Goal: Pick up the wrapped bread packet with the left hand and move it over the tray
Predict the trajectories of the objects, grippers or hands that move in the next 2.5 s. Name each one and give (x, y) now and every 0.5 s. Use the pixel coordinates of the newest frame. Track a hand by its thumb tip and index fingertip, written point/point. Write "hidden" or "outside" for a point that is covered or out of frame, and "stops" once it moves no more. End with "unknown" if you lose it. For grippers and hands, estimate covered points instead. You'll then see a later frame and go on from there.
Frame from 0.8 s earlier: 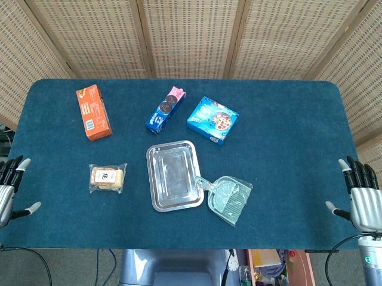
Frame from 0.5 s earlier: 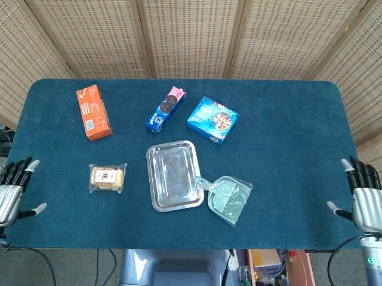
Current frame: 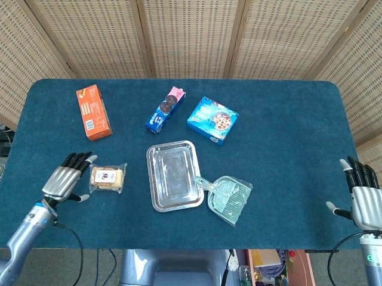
wrapped bread packet: (107, 178) (109, 177) (130, 174) (153, 171) (167, 173) (170, 173)
left hand: (88, 196)/(96, 156) (106, 188)/(115, 161) (126, 185)/(137, 157) (148, 182)/(160, 154) (162, 179)/(170, 143) (108, 186)/(107, 143)

